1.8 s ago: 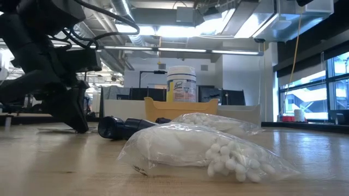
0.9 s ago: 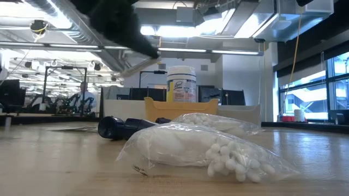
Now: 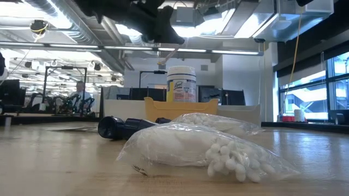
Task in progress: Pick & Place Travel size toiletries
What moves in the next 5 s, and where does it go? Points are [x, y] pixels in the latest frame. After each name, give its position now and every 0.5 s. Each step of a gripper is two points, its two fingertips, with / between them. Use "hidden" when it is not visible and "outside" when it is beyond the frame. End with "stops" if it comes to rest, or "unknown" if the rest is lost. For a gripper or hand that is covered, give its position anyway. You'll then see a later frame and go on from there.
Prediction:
wrapped adhesive bandage: [170, 54] [170, 79] hidden hidden hidden hidden hidden hidden hidden hidden hidden
robot's left gripper: [184, 42]/[184, 42] [182, 70]/[182, 70] [183, 96]/[183, 96] [188, 98]/[188, 98] [187, 100]/[187, 100] [186, 99]/[189, 100] [187, 76]/[191, 75] [180, 38]/[183, 34] [162, 31]/[163, 25] [148, 62]/[143, 55] [144, 105]/[129, 97]

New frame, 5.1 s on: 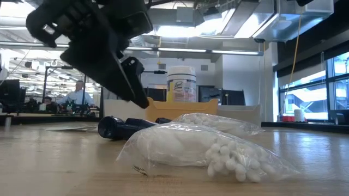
dark blue toiletry tube: [149, 128] [149, 128] [151, 128] [154, 128] [166, 102] [172, 65] [153, 26] [153, 3] hidden hidden hidden
dark blue toiletry tube: [121, 129] [119, 130] [117, 130] [111, 128] stops
clear bag of cotton swabs: [203, 153] [203, 153] [203, 153] [203, 153] [196, 163] [194, 167] stops
clear bag of cotton swabs: [214, 125] [214, 125] [216, 126] [219, 127] [228, 124] [237, 135] stops
robot's left gripper: [145, 106]/[131, 100] [143, 136]/[130, 139] [143, 140]/[134, 143] [142, 141]/[134, 142] [135, 113]/[125, 109] [146, 76]/[139, 65] [172, 6]/outside outside outside outside outside

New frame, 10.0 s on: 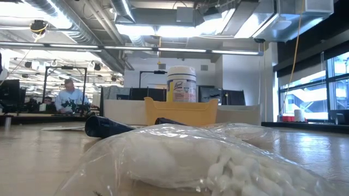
dark blue toiletry tube: hidden hidden hidden hidden [212, 1] [212, 1] [213, 1] [196, 13] [178, 25] [162, 39] [151, 56]
robot's left gripper: outside outside outside outside outside outside outside outside outside [162, 27]/[162, 27] [154, 48]/[154, 48]
robot's right gripper: outside outside outside outside outside outside outside outside outside/[219, 1] [224, 43]/[227, 44] [237, 61]/[238, 61]

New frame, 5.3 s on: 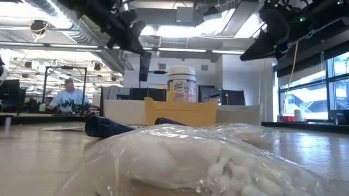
dark blue toiletry tube: [145, 66] [134, 77] [124, 89] [125, 99] hidden hidden hidden hidden hidden hidden hidden
robot's left gripper: [144, 54]/[144, 54] [131, 69]/[131, 69] [124, 78]/[124, 78] [124, 89]/[124, 89] [124, 97]/[124, 97] [124, 98]/[125, 98] [125, 96]/[128, 96] [129, 74]/[133, 72] [134, 42]/[136, 38] [143, 12]/[143, 8] [134, 11]/[132, 7]
robot's right gripper: [240, 59]/[240, 59] [236, 52]/[236, 52] stops

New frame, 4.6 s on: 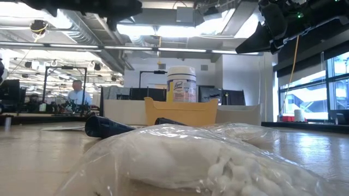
wrapped adhesive bandage: [68, 128] [68, 128] [68, 128] [68, 128] [68, 128] [68, 128] [68, 128] [68, 128] [67, 128] [80, 117] [105, 104]
robot's left gripper: [143, 10]/[142, 5] [130, 15]/[128, 10] [105, 41]/[101, 37] [95, 85]/[90, 85] [83, 111]/[75, 116] [87, 121]/[81, 130] [89, 121]/[84, 131] [85, 124]/[82, 131] [81, 129]/[81, 130] [92, 109]/[92, 109] [119, 89]/[119, 89]

